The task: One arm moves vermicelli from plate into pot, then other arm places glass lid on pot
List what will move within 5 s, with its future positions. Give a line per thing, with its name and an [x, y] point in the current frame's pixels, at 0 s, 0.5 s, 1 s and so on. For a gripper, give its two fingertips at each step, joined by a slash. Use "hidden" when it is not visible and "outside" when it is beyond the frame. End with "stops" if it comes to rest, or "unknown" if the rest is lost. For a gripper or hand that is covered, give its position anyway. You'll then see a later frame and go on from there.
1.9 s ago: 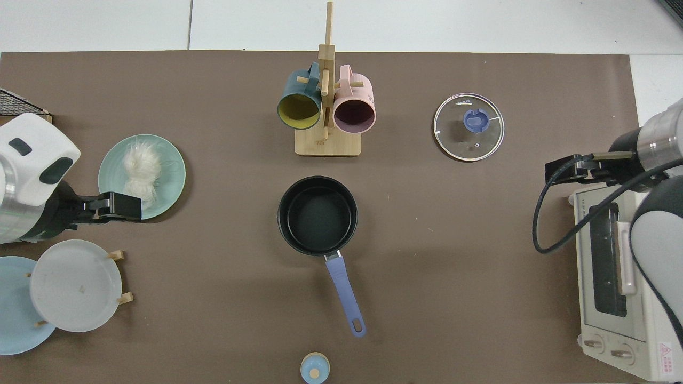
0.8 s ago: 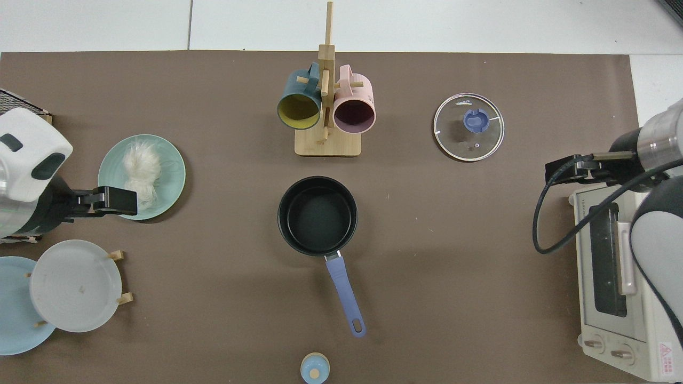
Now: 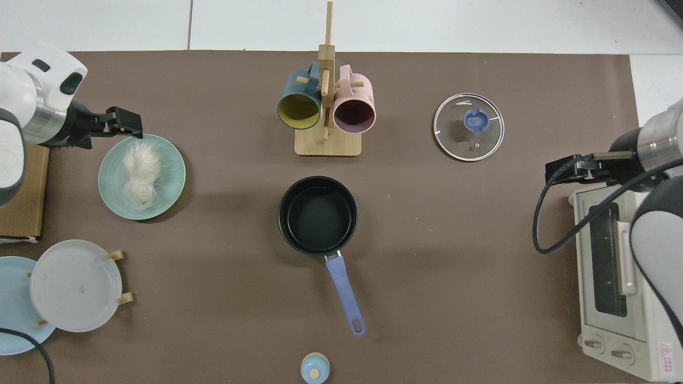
white vermicelli bundle: [141, 175] [141, 175] [141, 175] [141, 177] [145, 179] [185, 184] [270, 200] [317, 223] [320, 226] [319, 219] [319, 219]
robot's left gripper: [138, 134]/[90, 144] [151, 141]/[110, 147] [162, 158]/[123, 162] [164, 162]/[127, 166] [151, 161]/[136, 163] [182, 155]/[164, 159] [276, 173]/[258, 178] [322, 197]/[307, 202] [327, 205]/[302, 213] [268, 160]/[224, 173] [165, 171]/[110, 177]
robot's right gripper: [609, 180]/[552, 180] [609, 180]/[552, 180] [609, 180]/[552, 180] [609, 180]/[552, 180] [606, 180]/[549, 181] [611, 169]/[554, 168] [578, 117]/[528, 117] [532, 99]/[489, 100] [500, 102]/[462, 104] [493, 109]/[459, 114] [491, 113]/[462, 117]

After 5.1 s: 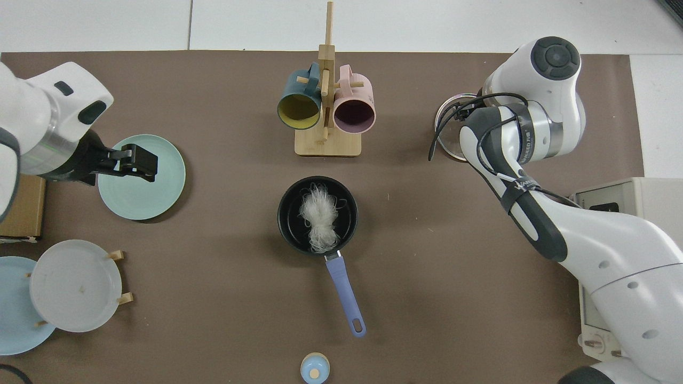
glass lid with blue knob: [468, 127] [469, 125] [452, 150] [426, 225] [367, 227] hidden hidden hidden hidden hidden hidden
robot's left gripper: [152, 176]/[95, 180] [122, 187]/[65, 189] [122, 187]/[65, 189] [117, 179]/[60, 182] stops
robot's right gripper: [488, 113]/[463, 117] [489, 111]/[464, 115] [478, 140]/[448, 138] [450, 215]/[418, 213] [388, 223]/[357, 221] [351, 203]/[322, 201] [330, 216]/[302, 215] [334, 206]/[306, 204] stops

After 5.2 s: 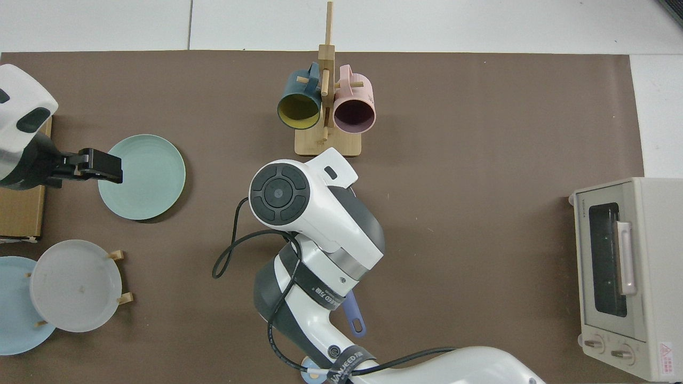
robot's right gripper: [337, 203]/[301, 200] [339, 202]/[297, 199] [347, 186]/[305, 183] [349, 164]/[308, 160] [347, 162]/[307, 160] [345, 164]/[306, 164] [348, 157]/[308, 158] [348, 156]/[308, 158] [353, 157]/[313, 161] [357, 165]/[318, 170] [359, 164]/[320, 170]

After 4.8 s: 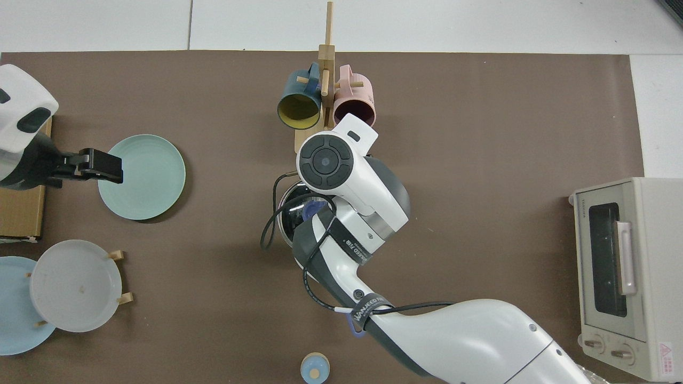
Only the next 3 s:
robot's right gripper: [358, 165]/[320, 170] [368, 153]/[327, 157] [432, 143]/[384, 142] [533, 134]/[476, 132] [587, 153]/[530, 149] [603, 189]/[544, 188] [590, 194]/[533, 193]

